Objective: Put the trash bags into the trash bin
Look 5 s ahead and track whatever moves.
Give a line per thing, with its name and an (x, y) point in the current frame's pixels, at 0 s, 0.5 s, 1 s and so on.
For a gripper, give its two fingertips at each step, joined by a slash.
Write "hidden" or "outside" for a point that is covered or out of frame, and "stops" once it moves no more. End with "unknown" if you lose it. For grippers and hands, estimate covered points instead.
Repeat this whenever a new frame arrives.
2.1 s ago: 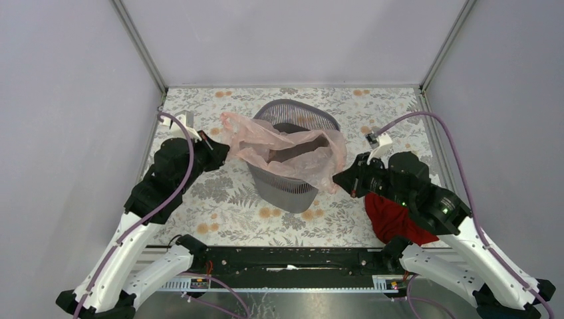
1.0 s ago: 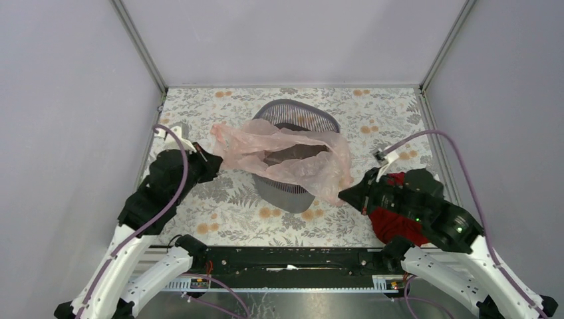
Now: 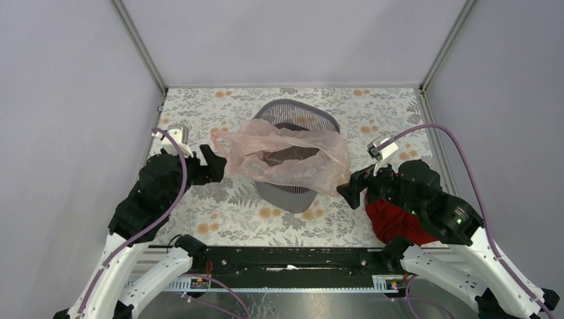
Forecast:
robot's left gripper: (201, 159)/(225, 158) (213, 137)/(241, 139) (213, 133)/(240, 134) (218, 125)/(244, 125) (229, 121)/(232, 121) (233, 110)/(234, 110) (219, 121)/(244, 124) (228, 137)/(241, 138) (232, 135)/(237, 135) (235, 138)/(245, 139) (239, 135)/(240, 135)
robot's right gripper: (336, 187)/(357, 172) (328, 173)/(350, 157) (338, 158)/(343, 154) (342, 150)/(342, 150) (337, 146)/(337, 146) (340, 129)/(340, 129) (340, 136)/(340, 136) stops

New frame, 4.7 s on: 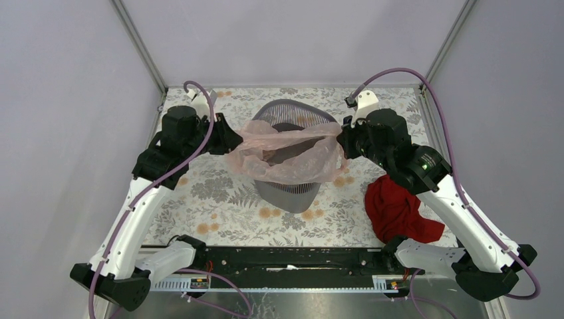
pink plastic trash bag: (287, 152) (286, 151) (286, 149) (290, 138) (293, 133) (294, 131) (293, 131) (293, 132) stops
robot's left gripper: (239, 138)/(242, 138) (238, 128)/(241, 128) (247, 117)/(247, 117) (258, 97)/(258, 97) (263, 85)/(263, 85) (260, 113)/(260, 113) (228, 115)/(246, 110) (230, 127)/(246, 121) (241, 117)/(255, 113) (249, 113)/(250, 112) (243, 121)/(243, 121)
robot's right gripper: (339, 137)/(339, 137) (340, 136)/(340, 136) (346, 132)/(346, 132) (347, 118)/(347, 118) (346, 113)/(346, 113) (338, 133)/(339, 133) (346, 132)/(366, 132) (334, 136)/(350, 131) (333, 133)/(345, 129) (339, 129)/(339, 129) (339, 133)/(339, 133)

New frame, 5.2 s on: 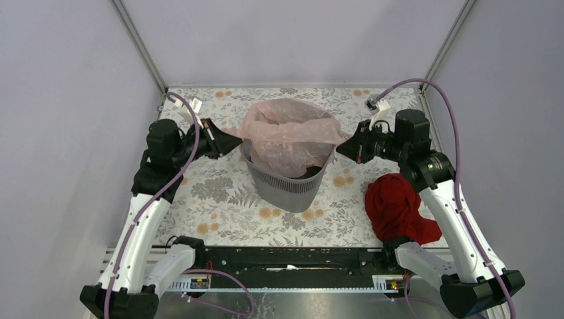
robot's left gripper: (241, 139)/(241, 139) (241, 152)/(241, 152) (239, 152)/(239, 152) (227, 154)/(228, 154) (229, 164)/(229, 164) (228, 173)/(231, 172) (211, 158)/(224, 153) (219, 153)/(227, 149) (225, 154)/(225, 154) (227, 165)/(227, 165) (234, 177)/(234, 177)
robot's right gripper: (337, 148)/(337, 148) (332, 172)/(332, 171) (327, 160)/(327, 160) (326, 155)/(327, 155) (325, 160)/(327, 159) (325, 169)/(327, 166) (325, 171)/(328, 168) (326, 171)/(329, 168) (326, 169)/(329, 166) (324, 172)/(327, 169) (320, 177)/(323, 173)

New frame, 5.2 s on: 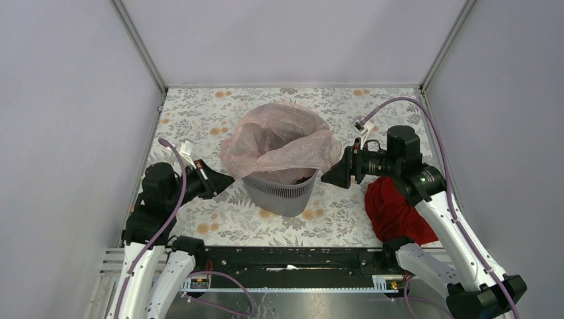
robot's right gripper: (321, 178)/(329, 170) (320, 168)/(326, 163) (323, 179)/(323, 179) (327, 182)/(333, 176) (324, 174)/(329, 165) (318, 172)/(320, 169) (320, 181)/(320, 181) (325, 184)/(325, 184) (321, 187)/(321, 187) (325, 182)/(334, 180) (326, 157)/(341, 156)

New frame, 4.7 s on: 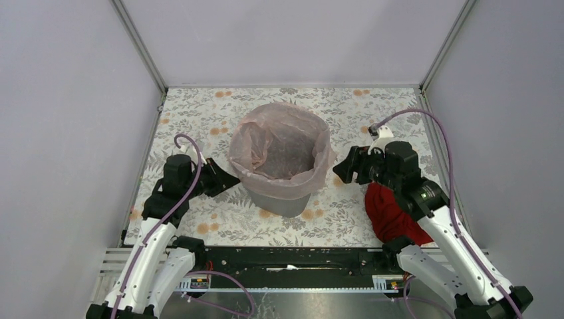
robot's left gripper: (237, 180)/(239, 179) (214, 180)/(227, 173) (189, 150)/(210, 138) (206, 151)/(227, 144) (212, 155)/(231, 148) (219, 158)/(234, 152) (203, 156)/(223, 148) (207, 164)/(226, 156) (210, 168)/(228, 161) stops
robot's right gripper: (333, 168)/(349, 166) (319, 161)/(331, 162) (346, 131)/(371, 131) (327, 118)/(352, 113) (332, 160)/(350, 158) (328, 170)/(349, 169) (344, 149)/(370, 148) (265, 137)/(288, 121) (261, 118)/(276, 114) (261, 129)/(279, 125) (266, 155)/(287, 144)

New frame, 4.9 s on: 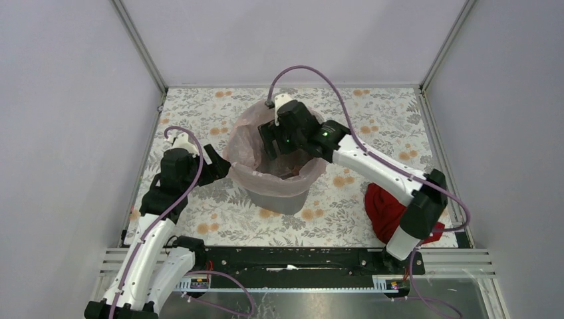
pink plastic trash bag: (277, 148) (276, 147) (276, 147) (277, 147) (276, 148) (277, 148) (277, 148) (280, 133) (280, 107) (279, 92) (279, 78)
gray mesh trash bin: (278, 157) (278, 157) (278, 157) (278, 157) (278, 157) (278, 157) (278, 157) (281, 143) (281, 119) (281, 104) (280, 92)
robot's left gripper: (210, 170)/(229, 163) (208, 170)/(227, 164) (208, 168)/(227, 162) (207, 170)/(227, 163) (195, 174)/(216, 162) (211, 189)/(230, 177) (244, 209)/(254, 195) (252, 202)/(257, 185) (258, 166)/(264, 149) (262, 142)/(269, 126) (240, 159)/(250, 146)
robot's right gripper: (266, 150)/(287, 139) (275, 172)/(289, 162) (278, 180)/(291, 171) (271, 167)/(290, 156) (268, 156)/(290, 144) (316, 171)/(337, 151) (305, 222)/(322, 212) (291, 200)/(308, 203) (299, 151)/(314, 160) (299, 139)/(312, 148) (333, 152)/(353, 154)

